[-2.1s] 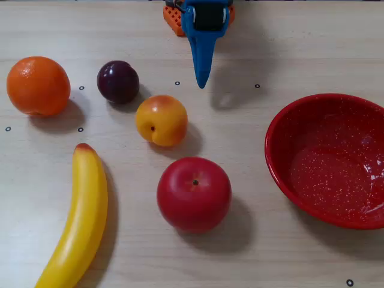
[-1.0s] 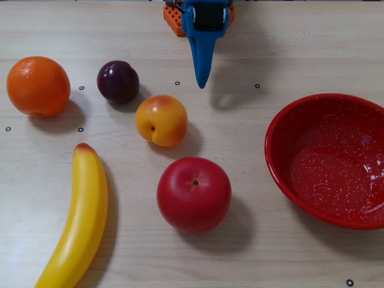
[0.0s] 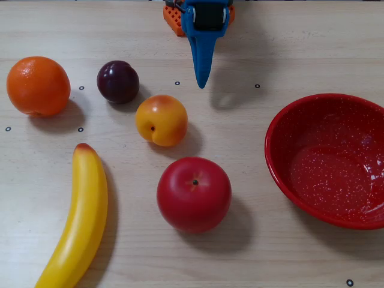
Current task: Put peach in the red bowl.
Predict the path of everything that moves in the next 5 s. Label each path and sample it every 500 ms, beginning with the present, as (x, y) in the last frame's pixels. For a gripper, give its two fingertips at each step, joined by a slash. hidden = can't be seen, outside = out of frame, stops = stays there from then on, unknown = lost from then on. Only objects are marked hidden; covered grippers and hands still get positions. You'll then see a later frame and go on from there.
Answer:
blue robot gripper: (201, 86)/(202, 88) (201, 86)/(202, 88) (201, 86)/(202, 88) (200, 87)/(202, 89) (199, 77)/(201, 79) (188, 55)/(189, 58) (170, 30)/(170, 34) (165, 28)/(161, 44) (162, 42)/(151, 76) (161, 63)/(146, 112) (163, 83)/(152, 137)

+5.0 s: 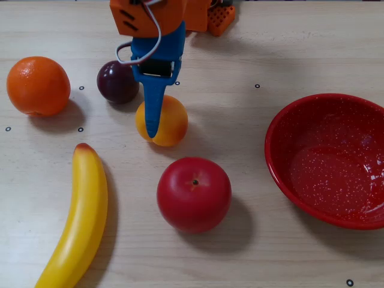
yellow-orange peach: (161, 121) (161, 121) (160, 122) (161, 122) (160, 123) (159, 125) (159, 125) (158, 125) (155, 125) stops
blue robot gripper: (163, 83)/(152, 137) (165, 95)/(157, 153) (164, 102)/(157, 159) (164, 104)/(157, 162) (164, 105)/(157, 162) (163, 107)/(158, 161) (163, 107)/(158, 161) (163, 107)/(156, 161) (164, 108)/(153, 161) (161, 107)/(139, 158) (161, 107)/(139, 157)

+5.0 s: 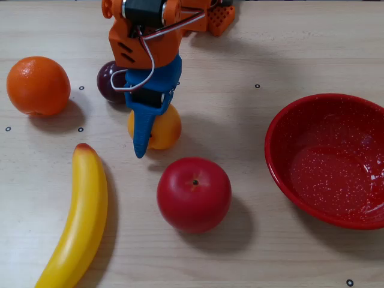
yellow-orange peach: (154, 124) (154, 127) (154, 127) (142, 101) (176, 99) (210, 96) (244, 93) (276, 112) (308, 130) (340, 149) (339, 159)
blue robot gripper: (161, 107)/(139, 157) (160, 108)/(139, 155) (157, 108)/(142, 157) (144, 88)/(128, 131) (171, 88)/(170, 127) (198, 88)/(213, 123) (224, 88)/(255, 119) (253, 106)/(294, 138) (282, 124)/(333, 157) (310, 143)/(371, 176) (305, 143)/(375, 179)

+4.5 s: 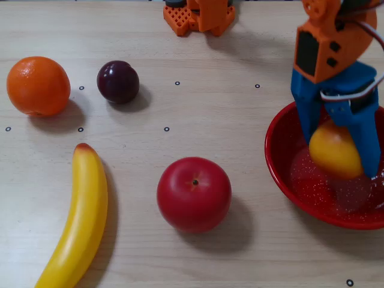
yellow-orange peach: (340, 149) (339, 159) (339, 168) (337, 169) (329, 164) (323, 160) (321, 159) stops
blue robot gripper: (310, 143)/(371, 176) (305, 143)/(375, 179) (300, 144)/(379, 181) (307, 115)/(361, 128) (289, 70)/(302, 72) (237, 29)/(240, 30) (210, 43)/(212, 44) (205, 79)/(207, 81) (205, 85)/(207, 86) stops

